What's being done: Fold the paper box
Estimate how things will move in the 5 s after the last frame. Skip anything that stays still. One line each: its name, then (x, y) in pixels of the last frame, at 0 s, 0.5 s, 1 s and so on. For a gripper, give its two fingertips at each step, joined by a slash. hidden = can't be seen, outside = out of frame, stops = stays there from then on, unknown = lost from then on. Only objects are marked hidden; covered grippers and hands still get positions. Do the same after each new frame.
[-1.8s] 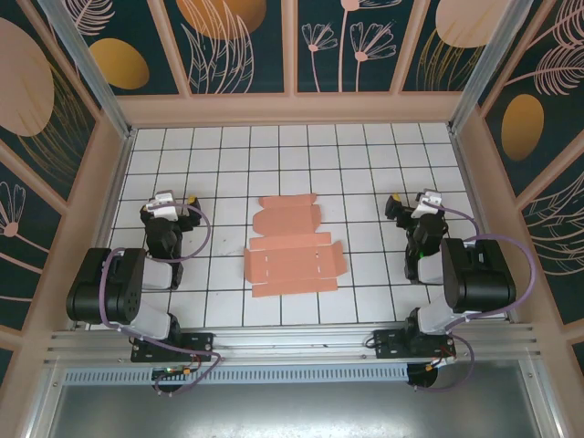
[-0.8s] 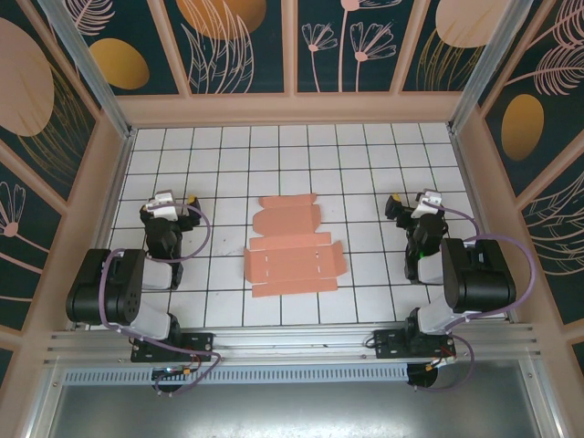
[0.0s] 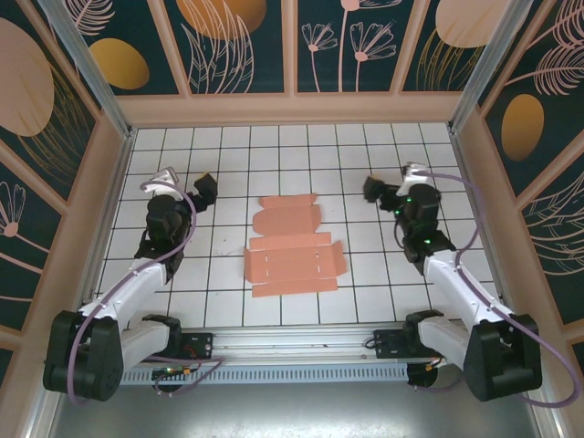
pink paper box: (293, 249) (293, 245) (292, 240) (292, 235) (296, 236) (296, 236) (294, 234) stops
robot's left gripper: (177, 184)/(205, 174) (199, 211)/(226, 205) (204, 214)/(230, 208) (205, 215)/(231, 210) (225, 206)/(251, 204) (272, 202)/(280, 202) (271, 222)/(273, 222) (269, 220)/(271, 219) stops
robot's right gripper: (373, 177)/(404, 181) (323, 205)/(341, 206) (315, 209)/(316, 209) (292, 194)/(293, 194) (311, 193)/(331, 190) (338, 227)/(355, 235) (325, 243)/(338, 254) (326, 245)/(334, 256) (325, 249)/(329, 256) stops

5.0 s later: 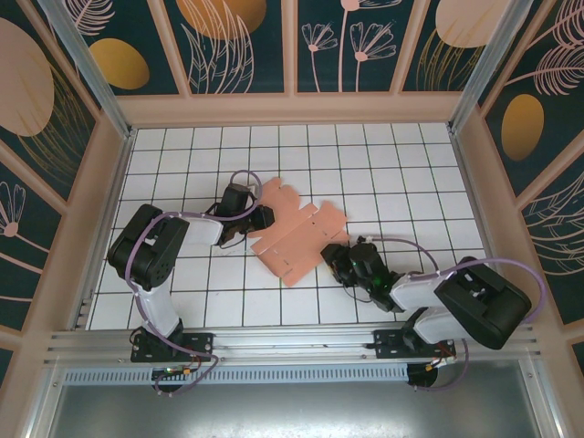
pink paper box: (291, 231) (292, 228) (305, 219) (297, 216) (296, 216) (295, 216) (294, 214) (292, 211) (290, 207) (288, 204) (286, 202)
robot's left gripper: (267, 218)/(272, 217) (261, 218)/(279, 213) (245, 211)/(272, 209) (261, 214)/(275, 214) (265, 228)/(271, 227) (265, 228)/(271, 225) (265, 228)/(272, 225) (263, 228)/(273, 224) (243, 205)/(269, 198) (236, 202)/(262, 194) (232, 204)/(259, 195)
robot's right gripper: (323, 251)/(327, 259) (328, 248)/(328, 248) (347, 227)/(347, 227) (338, 213)/(338, 213) (332, 211)/(345, 213) (336, 223)/(347, 227) (334, 219)/(344, 223) (337, 221)/(337, 221) (339, 205)/(339, 205) (329, 199)/(329, 199) (327, 199)/(327, 199)

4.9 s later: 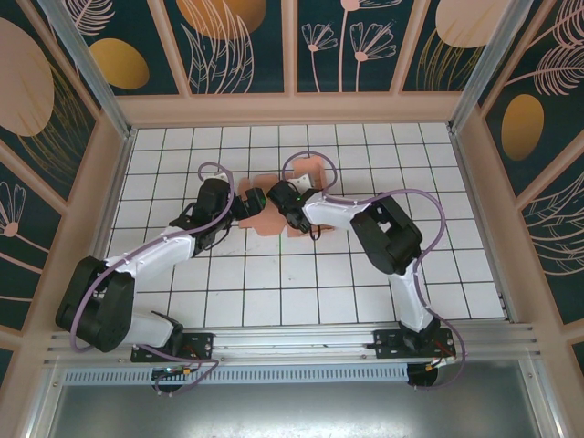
pink paper box: (287, 201) (286, 207) (283, 212) (277, 214) (272, 220) (272, 220) (272, 221) (271, 220) (269, 219) stops
robot's left gripper: (233, 204)/(259, 195) (236, 198)/(263, 189) (258, 166)/(283, 159) (278, 144)/(302, 139) (296, 147)/(312, 145) (301, 161)/(316, 159) (298, 172)/(312, 170) (297, 178)/(307, 176) (299, 183)/(305, 181) stops
robot's right gripper: (326, 200)/(326, 200) (333, 203)/(333, 203) (328, 199)/(328, 199) (321, 199)/(321, 199) (318, 206)/(318, 206) (319, 205)/(319, 205) (320, 206)/(320, 206) (319, 202)/(319, 202) stops

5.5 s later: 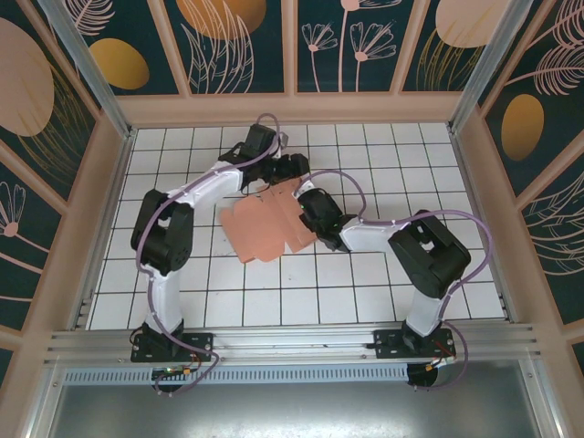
pink paper box: (268, 218) (285, 215) (293, 222) (295, 228) (295, 229) (295, 231) (295, 230) (297, 228) (297, 225) (297, 221) (297, 219)
robot's left gripper: (290, 175)/(307, 169) (251, 166)/(277, 161) (254, 173)/(276, 182) (269, 190)/(282, 198) (277, 197)/(283, 200) (280, 199)/(281, 199) (280, 202)/(281, 203) (287, 202)/(287, 202) (291, 208)/(293, 209) (288, 217)/(292, 224) (281, 175)/(294, 183)
robot's right gripper: (317, 203)/(317, 203) (332, 202)/(332, 202) (338, 207)/(338, 207) (342, 212)/(342, 212) (339, 212)/(339, 212) (339, 212)/(339, 212) (340, 213)/(340, 213) (342, 209)/(342, 209) stops

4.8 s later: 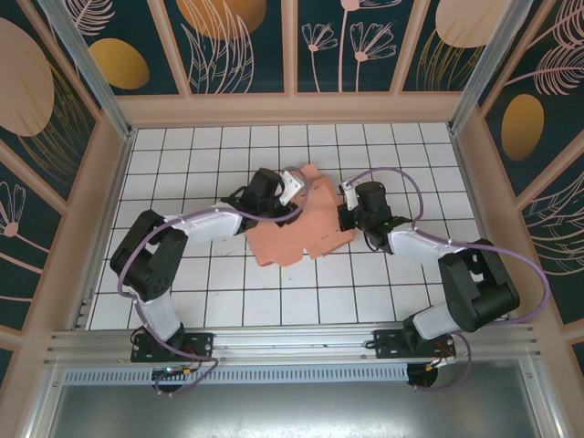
robot's left gripper: (287, 198)/(297, 209) (279, 172)/(287, 175) (273, 185)/(279, 187) (286, 193)/(291, 196) (291, 206)/(291, 206) (292, 208)/(292, 208) (285, 199)/(292, 202) (253, 175)/(273, 177) (227, 172)/(253, 168) (215, 172)/(241, 163) (217, 173)/(242, 166)
robot's right gripper: (342, 207)/(342, 207) (342, 207)/(342, 207) (342, 207)/(342, 207) (342, 207)/(342, 207) (342, 207)/(342, 207) (342, 209)/(342, 209) (340, 209)/(340, 209) (335, 205)/(335, 205) (326, 200)/(326, 200) (312, 198)/(312, 197) (310, 203)/(310, 203)

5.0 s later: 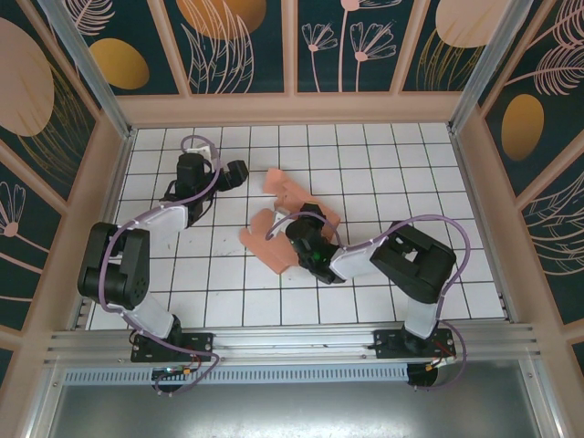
pink paper box: (288, 224) (289, 225) (287, 229) (287, 230) (287, 231) (287, 231) (286, 228) (284, 225) (281, 222) stops
robot's left gripper: (217, 173)/(242, 166) (224, 162)/(248, 158) (242, 170)/(259, 170) (254, 184)/(269, 185) (258, 191)/(270, 193) (257, 194)/(270, 197) (262, 193)/(273, 199) (266, 195)/(274, 201) (266, 197)/(273, 201) (266, 196)/(273, 200) (265, 192)/(273, 196)

